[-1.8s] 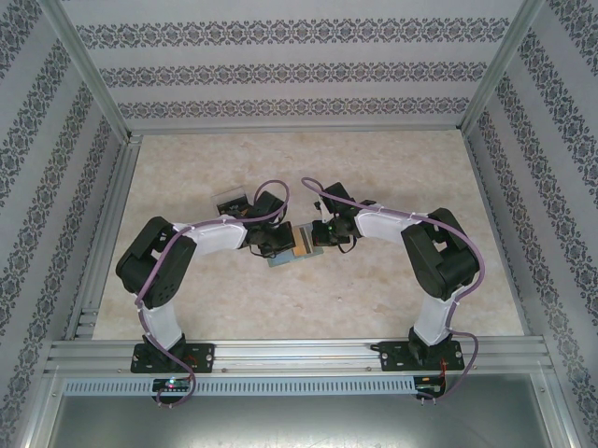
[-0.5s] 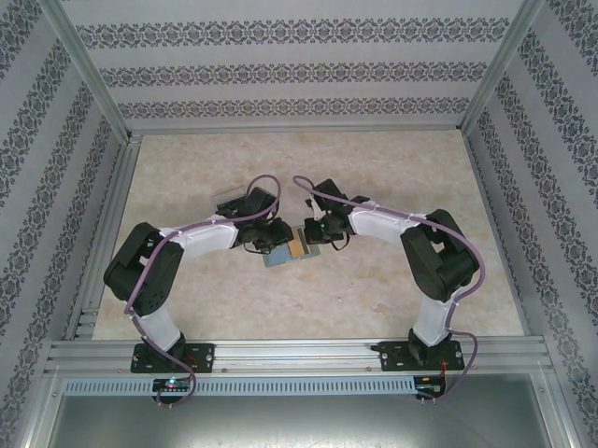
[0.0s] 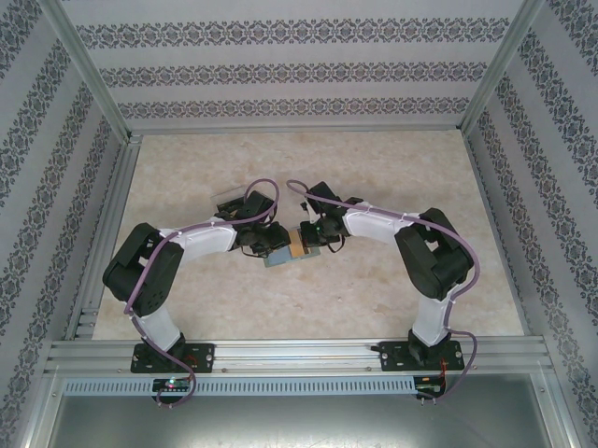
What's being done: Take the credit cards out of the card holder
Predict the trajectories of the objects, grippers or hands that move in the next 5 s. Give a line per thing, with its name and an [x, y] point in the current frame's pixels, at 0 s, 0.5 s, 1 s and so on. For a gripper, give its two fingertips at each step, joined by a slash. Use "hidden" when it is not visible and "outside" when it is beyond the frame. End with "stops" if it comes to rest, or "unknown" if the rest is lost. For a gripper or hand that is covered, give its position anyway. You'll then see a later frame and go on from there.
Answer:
orange card with black stripe: [298, 243] [298, 243] [298, 243] [298, 243] [297, 243] [296, 243] [290, 240] [277, 233] [263, 227] [241, 217] [239, 218]
robot's left gripper: [282, 245]/[287, 243] [284, 248]/[289, 245] [286, 247]/[291, 245] [287, 248]/[292, 246] [288, 248]/[291, 246] [289, 247]/[289, 247] [284, 245]/[284, 245] [272, 245]/[272, 244] [259, 229]/[259, 229] [237, 207]/[238, 208] [236, 217]/[236, 218]
robot's right gripper: [307, 241]/[307, 241] [307, 242]/[307, 242] [306, 242]/[307, 242] [306, 242]/[307, 242] [305, 243]/[306, 243] [305, 243]/[305, 243] [305, 242]/[306, 242] [306, 241]/[307, 241] [303, 232]/[313, 232] [308, 210]/[331, 210] [313, 205]/[341, 206]

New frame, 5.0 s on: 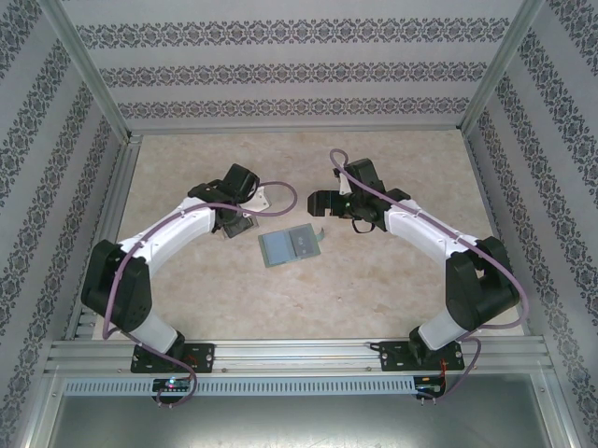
robot's left gripper: [236, 217]/[236, 218] [236, 214]/[236, 214] [235, 216]/[235, 216] [234, 215]/[234, 216] [233, 216]/[234, 217] [229, 209]/[233, 216] [223, 195]/[232, 206] [195, 184]/[231, 189] [245, 240]/[250, 238] [265, 257]/[265, 257] [266, 256]/[267, 256]
robot's right gripper: [313, 205]/[341, 206] [315, 204]/[344, 206] [316, 205]/[344, 207] [315, 207]/[343, 210] [315, 207]/[343, 210] [316, 207]/[343, 209] [315, 207]/[342, 210] [303, 218]/[330, 219] [292, 236]/[319, 234] [286, 241]/[313, 239] [286, 241]/[313, 240]

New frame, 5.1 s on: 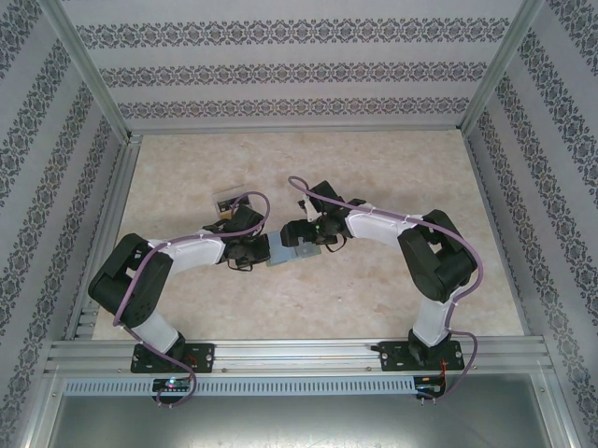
robot's left gripper: [266, 256]/[267, 256] [266, 256]/[267, 256] [266, 256]/[267, 256] [266, 256]/[267, 256] [266, 256]/[267, 256] [266, 256]/[267, 256] [266, 256]/[267, 256] [267, 256]/[267, 256] [262, 255]/[264, 254] [270, 250]/[281, 244] [282, 248]/[289, 244]
robot's right gripper: [286, 241]/[313, 240] [302, 233]/[330, 233] [287, 237]/[315, 235] [280, 239]/[307, 237] [282, 241]/[310, 240] [286, 239]/[314, 238] [286, 241]/[314, 240] [277, 240]/[304, 242] [277, 238]/[303, 240] [303, 237]/[307, 236] [312, 239]/[314, 239]

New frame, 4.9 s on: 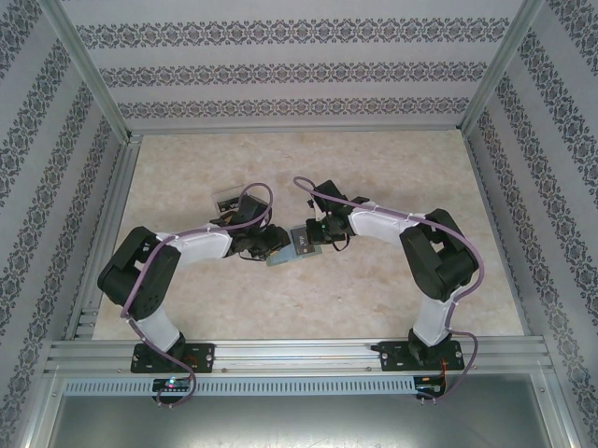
black VIP card: [303, 241] [302, 241] [300, 241] [297, 242] [296, 242] [294, 243] [294, 243] [294, 243] [292, 244] stops
robot's right gripper: [311, 239]/[313, 239] [313, 242]/[314, 242] [310, 243]/[311, 243] [306, 243]/[309, 243] [305, 244]/[307, 244] [303, 244]/[306, 244] [303, 244]/[306, 244] [302, 245]/[305, 244] [302, 245]/[304, 245] [299, 245]/[304, 245] [294, 240]/[297, 240]

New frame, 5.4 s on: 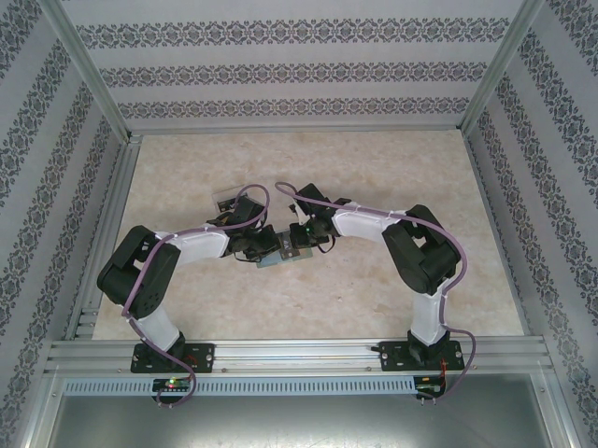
black VIP card: [288, 245] [288, 245] [283, 242] [270, 237] [257, 232] [237, 215] [237, 206] [235, 211] [235, 212] [234, 211] [233, 207]
robot's left gripper: [277, 248]/[279, 247] [276, 250]/[281, 247] [279, 250]/[281, 248] [276, 247]/[276, 247] [257, 246]/[257, 246] [234, 215]/[234, 215] [228, 206]/[228, 207] [231, 200]/[231, 200] [232, 203]/[232, 204] [230, 207]/[230, 208] [230, 200]/[231, 203]
robot's right gripper: [295, 244]/[297, 244] [295, 244]/[297, 244] [295, 244]/[296, 244] [293, 244]/[297, 244] [293, 241]/[300, 241] [294, 216]/[316, 216] [301, 208]/[330, 208] [305, 210]/[334, 211] stops

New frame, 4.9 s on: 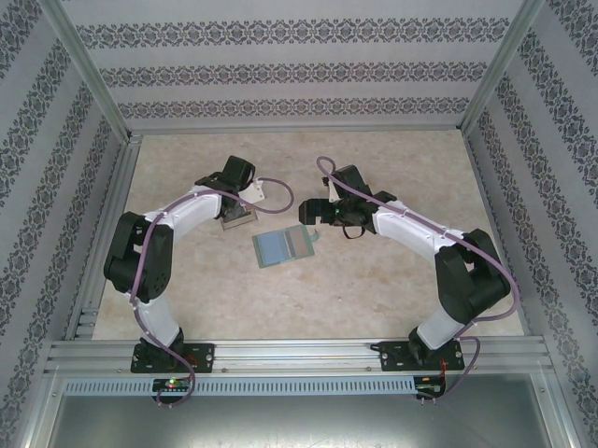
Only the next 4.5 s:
robot's left gripper: [230, 202]/[231, 203] [225, 193]/[227, 198] [217, 181]/[230, 195] [194, 186]/[229, 186] [237, 252]/[239, 251] [254, 257]/[255, 257] [257, 257]/[257, 256] [256, 257]/[256, 257] [259, 248]/[266, 245] [277, 245]/[280, 243]
robot's right gripper: [304, 215]/[333, 216] [304, 214]/[332, 215] [304, 214]/[332, 216] [290, 228]/[318, 226] [282, 240]/[310, 237] [281, 244]/[308, 241] [274, 242]/[301, 241] [270, 241]/[295, 241] [283, 241]/[298, 240] [300, 235]/[304, 235]

